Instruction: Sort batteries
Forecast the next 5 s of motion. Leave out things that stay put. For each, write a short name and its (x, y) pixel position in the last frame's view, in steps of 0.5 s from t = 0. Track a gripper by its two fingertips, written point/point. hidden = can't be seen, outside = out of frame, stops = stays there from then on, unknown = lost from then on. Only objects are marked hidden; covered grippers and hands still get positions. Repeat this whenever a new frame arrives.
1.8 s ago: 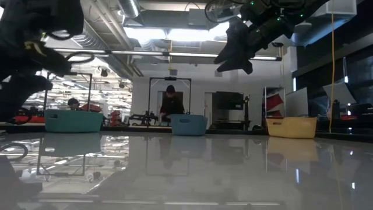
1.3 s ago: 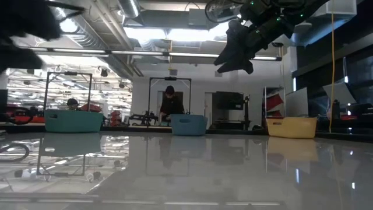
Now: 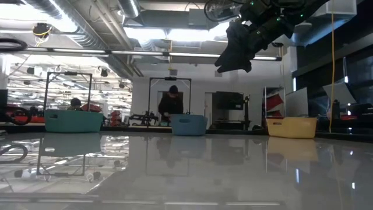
small battery: hidden hidden hidden (85, 72) (96, 71) (116, 65) (172, 48) (225, 67) (266, 82) (265, 70) (270, 65)
robot's left gripper: outside outside outside (90, 72)/(91, 72) (110, 68)/(110, 68) (112, 67)/(112, 67) (168, 51)/(169, 51) (238, 67)/(239, 67) (264, 79)/(264, 79) (265, 62)/(265, 62) (268, 61)/(268, 60)
robot's right gripper: (216, 65)/(218, 71) (216, 65)/(218, 71) (210, 57)/(213, 63) (210, 56)/(213, 63) (212, 60)/(215, 67) (212, 60)/(215, 67) (225, 65)/(229, 71) (266, 74)/(274, 78) (278, 75)/(285, 79) (266, 65)/(270, 73) (264, 64)/(267, 71)

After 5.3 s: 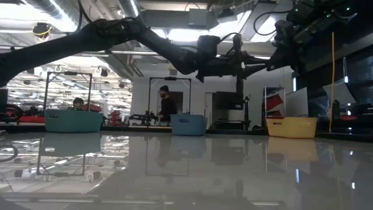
small battery: (270, 67) (280, 80) hidden hidden hidden hidden hidden hidden hidden hidden hidden
yellow plastic bin: (291, 127) (291, 127) (291, 127) (291, 127) (291, 127) (286, 126) (273, 127) (273, 127) (270, 127) (262, 127) (249, 126)
robot's left gripper: (268, 63)/(268, 60) (245, 88)/(246, 78) (224, 58)/(227, 53) (181, 42)/(182, 38) (157, 45)/(157, 43) (150, 41)/(150, 40) (150, 40)/(150, 40) (145, 45)/(145, 45) (145, 45)/(145, 45) (151, 41)/(151, 41) (150, 42)/(150, 42)
robot's right gripper: (265, 67)/(266, 68) (278, 84)/(279, 84) (289, 123)/(291, 123) (282, 122)/(288, 123) (285, 124)/(286, 124) (276, 133)/(276, 133) (256, 123)/(256, 123) (278, 105)/(278, 105) (296, 117)/(296, 117) (275, 125)/(275, 125) (259, 122)/(259, 122)

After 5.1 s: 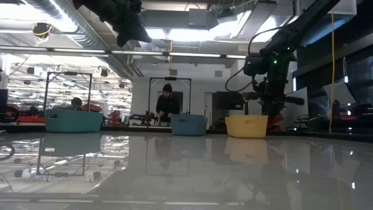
yellow plastic bin: (247, 126) (238, 125) (233, 126) (227, 126) stops
robot's left gripper: (150, 42)/(150, 42) (149, 48)/(149, 48) (171, 90)/(171, 90) (181, 100)/(181, 100) (189, 113)/(189, 113) (189, 115)/(189, 115) (193, 115)/(193, 115) (197, 112)/(197, 112) (195, 103)/(195, 103) (128, 97)/(128, 97) (95, 110)/(95, 110)
robot's right gripper: (265, 124)/(265, 124) (260, 123)/(260, 123) (248, 124)/(248, 124) (242, 130)/(242, 130) (244, 124)/(244, 124) (239, 116)/(239, 116) (236, 111)/(236, 111) stops

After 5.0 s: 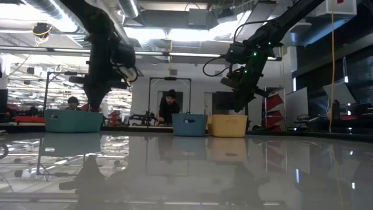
teal plastic bin: (73, 121) (73, 121) (73, 121) (73, 121) (73, 121) (76, 121) (86, 121) (110, 118) (127, 119) (140, 121) (146, 121)
robot's left gripper: (95, 110)/(95, 110) (96, 110)/(96, 110) (99, 101)/(100, 101) (94, 101)/(103, 103) (90, 114)/(100, 115) (81, 123)/(91, 124) (95, 124)/(95, 124) (130, 115)/(130, 115) (150, 122)/(151, 121) (155, 120)/(155, 120) (163, 122)/(163, 122)
robot's right gripper: (236, 111)/(236, 111) (236, 111)/(236, 111) (236, 111)/(236, 111) (235, 111)/(235, 111) (235, 111)/(235, 111) (233, 110)/(233, 110) (233, 110)/(233, 110) (230, 109)/(230, 109) (185, 55)/(185, 55) (192, 44)/(192, 44) (196, 40)/(196, 40)

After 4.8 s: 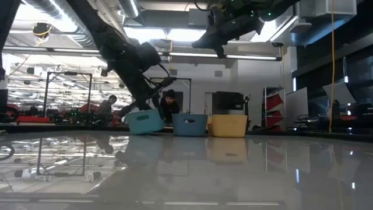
robot's left gripper: (163, 122)/(163, 122) (163, 122)/(163, 122) (163, 122)/(163, 122) (168, 122)/(169, 121) (163, 126)/(172, 120) (165, 111)/(174, 104) (137, 106)/(147, 102) (116, 111)/(126, 109) (120, 121)/(129, 120) (127, 128)/(136, 126) (125, 126)/(134, 125)
robot's right gripper: (193, 45)/(193, 45) (200, 30)/(200, 30) (217, 23)/(217, 23) (218, 22)/(218, 22) (218, 25)/(218, 25) (219, 29)/(219, 29) (220, 34)/(220, 34) (220, 37)/(220, 37) (220, 38)/(220, 38) stops

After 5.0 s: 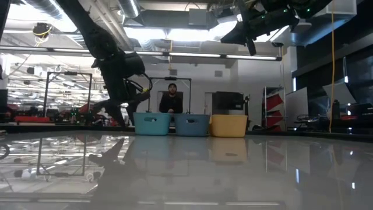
robot's left gripper: (125, 126)/(134, 125) (129, 127)/(138, 125) (127, 130)/(136, 129) (116, 120)/(125, 118) (61, 97)/(71, 96) outside outside outside stops
robot's right gripper: (221, 41)/(221, 41) (222, 43)/(222, 43) (222, 44)/(222, 44) (222, 45)/(222, 45) (223, 47)/(223, 47) (223, 44)/(223, 44) (215, 38)/(215, 38) (210, 28)/(210, 28) (203, 45)/(203, 45) (188, 41)/(188, 41) (188, 41)/(188, 41)

